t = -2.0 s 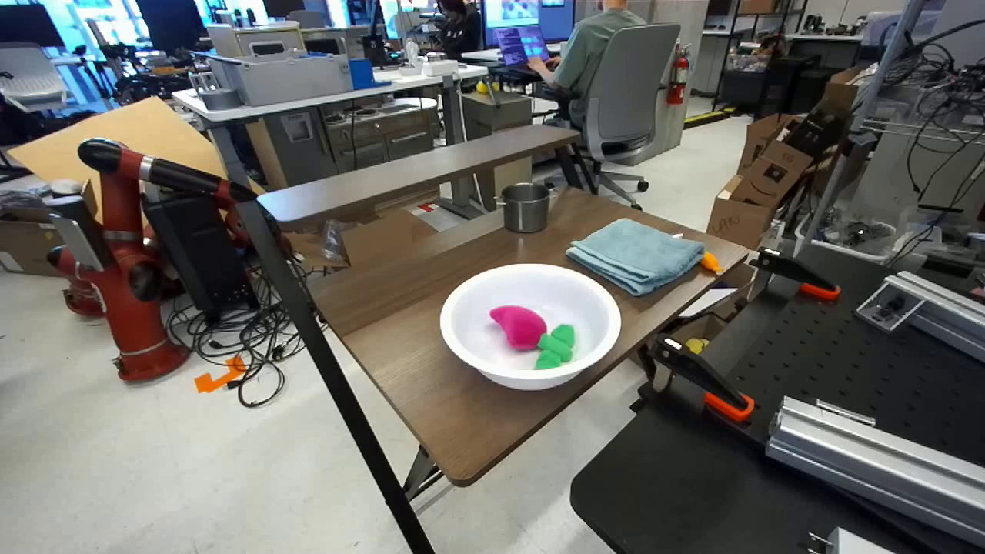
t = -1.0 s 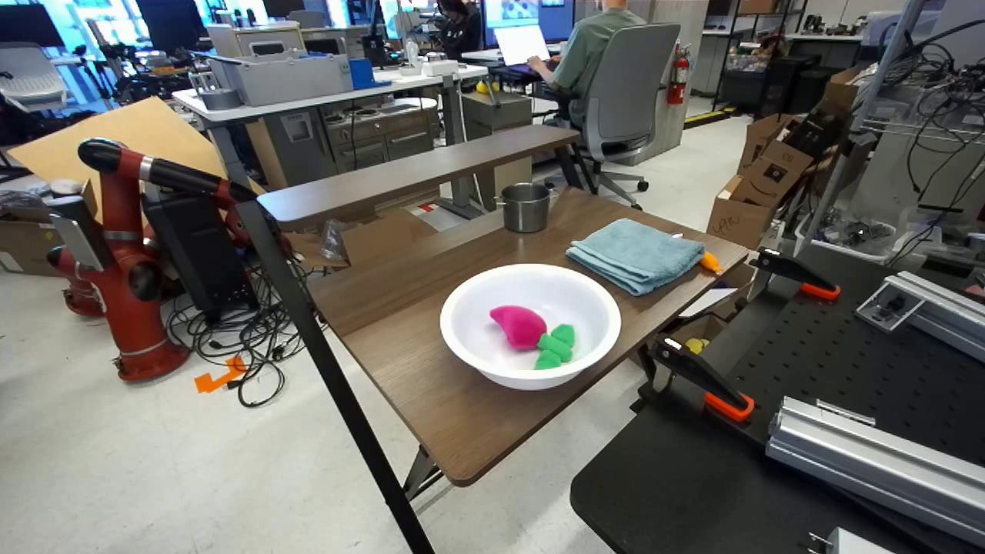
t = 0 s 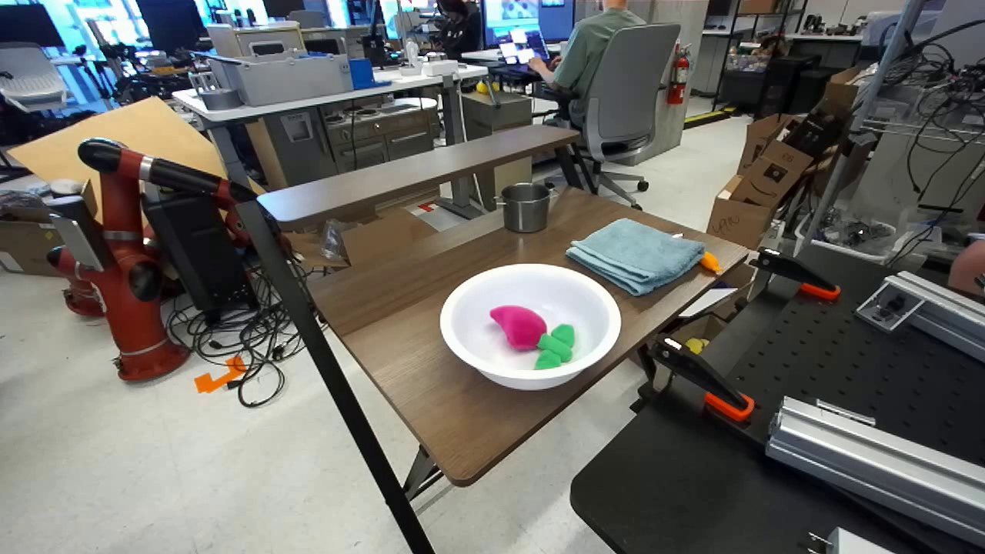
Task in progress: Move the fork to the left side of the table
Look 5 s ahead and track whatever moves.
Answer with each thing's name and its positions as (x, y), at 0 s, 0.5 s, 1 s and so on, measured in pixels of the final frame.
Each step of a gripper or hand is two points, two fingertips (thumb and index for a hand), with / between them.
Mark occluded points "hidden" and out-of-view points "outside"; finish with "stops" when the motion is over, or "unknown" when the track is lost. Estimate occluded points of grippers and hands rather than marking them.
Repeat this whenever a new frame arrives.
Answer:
gripper: outside outside outside (821, 73)/(764, 69) (776, 138)/(721, 139) (765, 179)/(713, 182) (757, 213)/(706, 217) (744, 229)/(694, 234) (729, 233)/(679, 239) (728, 241)/(679, 247) (716, 245)/(685, 249)

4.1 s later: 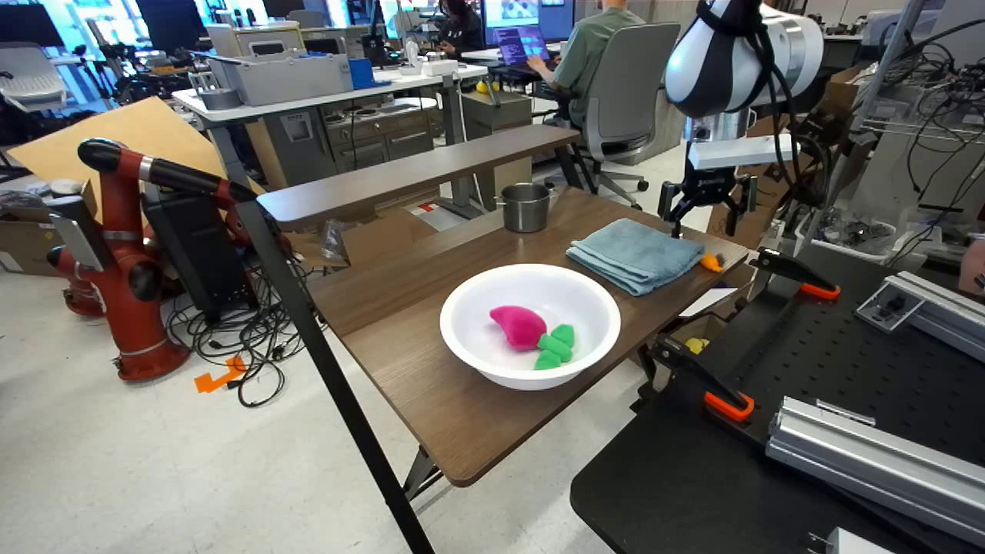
fork with orange handle: (702, 255) (706, 254) (711, 252) (715, 249) (718, 243) (719, 238) (720, 239) (724, 245) stops
gripper: (728, 234)/(679, 240) (728, 241)/(679, 247) (716, 246)/(688, 249) (715, 247)/(703, 248) (709, 243)/(708, 243) (702, 213)/(702, 213) (708, 211)/(701, 211) (727, 208)/(691, 211) (738, 201)/(686, 206) (758, 193)/(702, 195) (777, 217)/(718, 219)

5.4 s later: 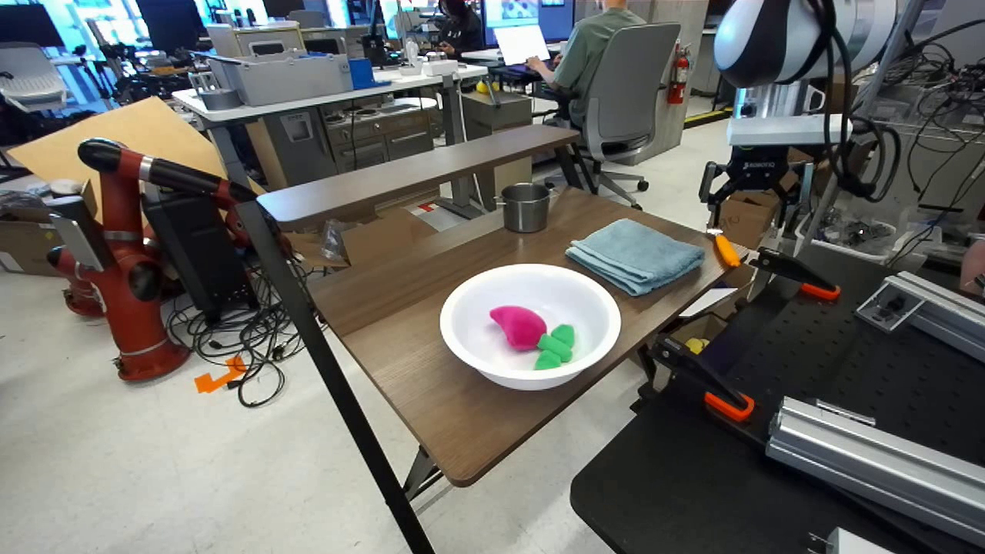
fork with orange handle: (725, 246) (725, 246) (725, 246) (721, 246) (719, 238) (702, 199) (660, 171) (611, 166) (550, 161) (509, 183) (489, 216)
human hand: outside outside outside outside outside outside outside (946, 175)/(919, 192) (914, 197)/(883, 214) (891, 241)/(867, 247) outside
gripper: (777, 225)/(719, 226) (759, 238)/(704, 237) (745, 244)/(702, 244) (724, 244)/(711, 244) (722, 239)/(710, 239) (710, 191)/(697, 190) (667, 165)/(655, 163) (622, 159)/(609, 157) (556, 153)/(542, 150) (514, 170)/(501, 168) (494, 212)/(482, 210)

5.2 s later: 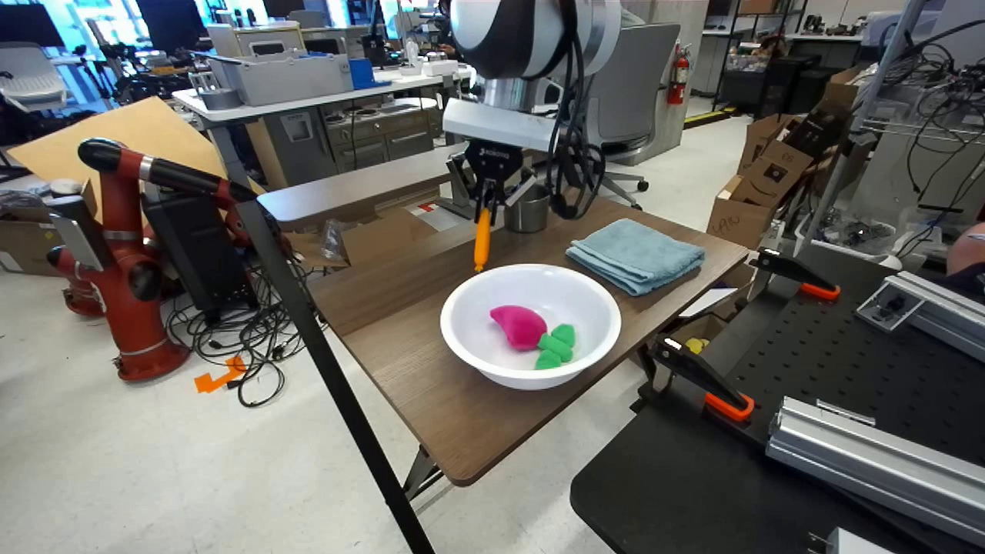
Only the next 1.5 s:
fork with orange handle: (483, 231) (492, 245) (501, 258) (504, 258)
gripper: (492, 224)/(479, 222) (498, 243)/(487, 241) (513, 257)/(502, 256) (522, 249)/(488, 246)

